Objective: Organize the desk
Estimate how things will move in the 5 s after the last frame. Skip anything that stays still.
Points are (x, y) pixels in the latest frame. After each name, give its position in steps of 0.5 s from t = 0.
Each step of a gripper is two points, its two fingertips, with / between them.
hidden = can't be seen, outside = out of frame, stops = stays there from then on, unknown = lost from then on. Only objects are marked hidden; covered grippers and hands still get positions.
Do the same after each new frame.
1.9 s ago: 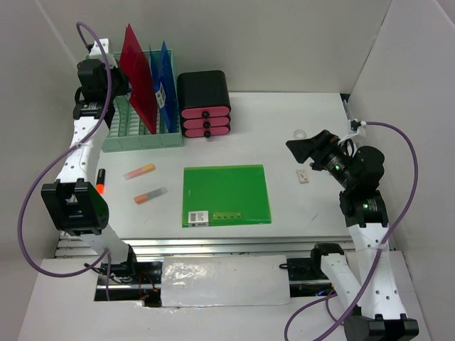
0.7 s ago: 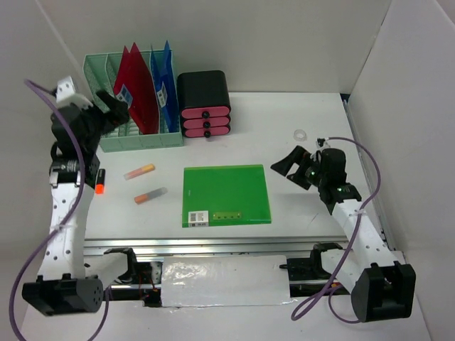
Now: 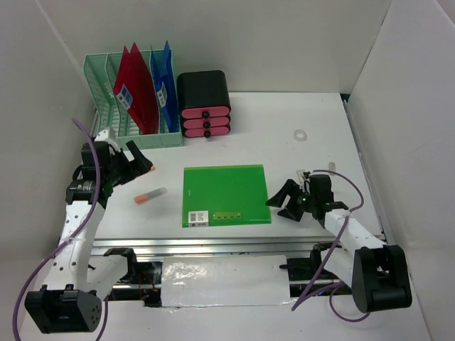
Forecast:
green folder: (226, 196) (225, 195) (220, 194) (215, 190) (222, 177) (228, 173) (233, 171) (228, 177) (217, 168) (181, 141) (125, 103)
robot's left gripper: (130, 173)/(150, 163) (133, 177)/(154, 170) (138, 177)/(158, 171) (140, 177)/(160, 171) (142, 181)/(161, 173) (162, 202)/(169, 185) (185, 201)/(192, 183) (189, 193)/(193, 178) (181, 158)/(181, 158) (160, 117)/(160, 117) (89, 74)/(89, 74)
robot's right gripper: (266, 203)/(278, 212) (261, 206)/(270, 213) (256, 209)/(262, 215) (250, 214)/(251, 216) (248, 203)/(248, 203) (254, 187)/(254, 187) (254, 189)/(254, 189) (251, 195)/(251, 195) (254, 201)/(256, 199) (271, 188)/(283, 191) (267, 183)/(281, 184)

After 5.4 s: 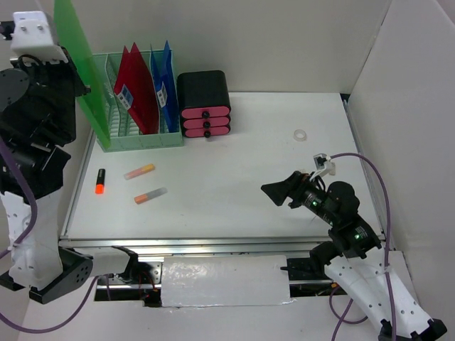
green folder: (81, 72) (75, 75) (86, 86) (98, 89) (105, 88) (107, 84) (106, 80) (107, 80) (110, 85) (112, 88) (114, 91)
robot's left gripper: (65, 52)/(65, 52) (52, 49)/(52, 49) (70, 72)/(70, 72) (82, 72)/(82, 72) (85, 73)/(85, 73) (89, 75)/(89, 75) (87, 70)/(87, 70) (91, 73)/(91, 73) (87, 80)/(99, 78) (46, 70)/(70, 58) (62, 130)/(80, 110)
robot's right gripper: (262, 185)/(277, 185) (257, 186)/(270, 184) (255, 192)/(268, 188) (252, 191)/(265, 188) (247, 187)/(260, 185) (244, 187)/(257, 185) (242, 185)/(255, 184) (241, 186)/(253, 185) (240, 187)/(252, 185) (238, 182)/(252, 183) (217, 131)/(227, 142)

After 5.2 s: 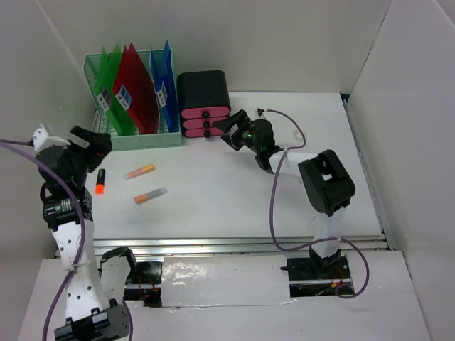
top pink drawer: (204, 103) (204, 103) (204, 103) (204, 103) (205, 114) (205, 118) stops
robot's left gripper: (90, 151)/(107, 134) (108, 171)/(125, 156) (112, 172)/(129, 157) (112, 171)/(129, 157) (113, 172)/(129, 158) (108, 174)/(125, 158) (123, 186)/(140, 170) (143, 188)/(165, 179) (146, 196)/(155, 175) (147, 207)/(151, 186) (147, 200)/(147, 199)
robot's right gripper: (213, 123)/(222, 136) (205, 105)/(213, 118) (205, 109)/(209, 117) (206, 112)/(207, 115) (206, 123)/(208, 128) (207, 122)/(213, 137) (210, 146)/(228, 158) (231, 151)/(254, 151) (235, 162)/(257, 158) (242, 162)/(263, 157) (248, 162)/(269, 158)

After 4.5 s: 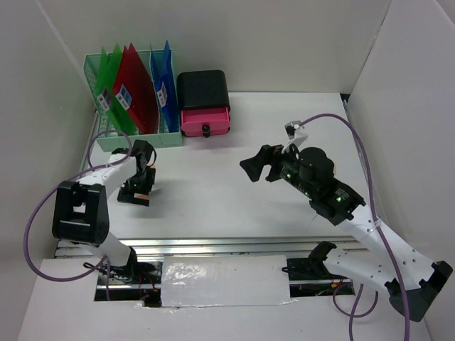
grey highlighter with orange cap: (151, 195) (150, 194) hidden (203, 116) (207, 105) hidden hidden hidden hidden hidden hidden
pale highlighter with yellow cap: (139, 171) hidden hidden hidden hidden hidden (139, 171) (139, 171) (139, 171) (140, 175) (176, 159)
robot's left gripper: (147, 205)/(151, 185) (147, 200)/(147, 198) (181, 162)/(184, 157) (201, 117)/(203, 111) (204, 103)/(205, 98) (203, 109)/(206, 93) (192, 103)/(198, 79) (129, 184)/(136, 162) (136, 181)/(140, 161) (139, 178)/(140, 175) (172, 163)/(175, 157)
robot's right gripper: (242, 162)/(263, 157) (248, 162)/(269, 158) (252, 158)/(275, 155) (259, 151)/(282, 153) (258, 153)/(281, 154) (259, 152)/(282, 154) (258, 153)/(281, 154) (247, 159)/(267, 158) (248, 158)/(268, 157) (249, 157)/(270, 155) (254, 154)/(276, 154)

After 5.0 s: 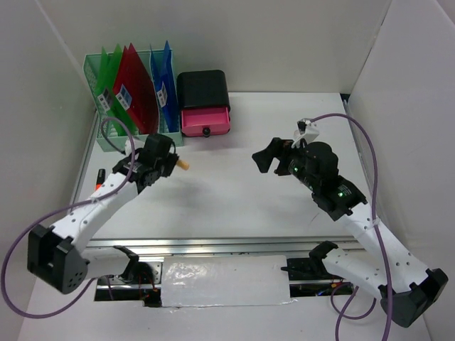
pale highlighter with yellow cap: (175, 161) (206, 119) (210, 108) (210, 105) (209, 115) (210, 121) stops
black highlighter with orange cap: (100, 181) (100, 181) hidden hidden hidden hidden (100, 181) (100, 181) (100, 181) (102, 181) (107, 175)
robot's left gripper: (172, 162)/(175, 157) (206, 120)/(208, 115) (211, 104)/(212, 99) (210, 108)/(211, 103) (208, 115)/(211, 97) (197, 91)/(208, 69) (99, 197)/(109, 176) (92, 190)/(99, 169) (88, 179)/(104, 163) (97, 180)/(106, 172) (105, 176)/(110, 173)
robot's right gripper: (255, 154)/(276, 154) (269, 146)/(292, 149) (271, 147)/(295, 150) (273, 147)/(296, 150) (273, 147)/(296, 150) (272, 147)/(295, 150) (259, 157)/(279, 154) (256, 162)/(275, 156) (254, 164)/(271, 156) stops

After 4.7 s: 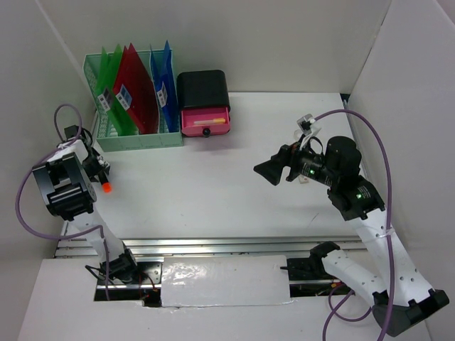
black highlighter with orange cap: (103, 180) (110, 171) (146, 157) (213, 132) (217, 106) (202, 101) (205, 107) (210, 119) stops
robot's left gripper: (97, 181)/(107, 173) (108, 178)/(113, 174) (120, 151)/(125, 146) (214, 127)/(217, 122) (205, 100)/(206, 94) (195, 100)/(195, 94) (197, 108)/(198, 101) (198, 116)/(200, 96) (188, 94)/(198, 72) (137, 148)/(163, 137) (118, 178)/(145, 172)
robot's right gripper: (255, 166)/(272, 157) (256, 166)/(273, 156) (261, 157)/(280, 152) (290, 135)/(313, 143) (295, 131)/(318, 141) (292, 132)/(314, 141) (289, 133)/(311, 141) (289, 133)/(311, 141) (264, 134)/(283, 142) (227, 144)/(227, 144) (210, 133)/(210, 133)

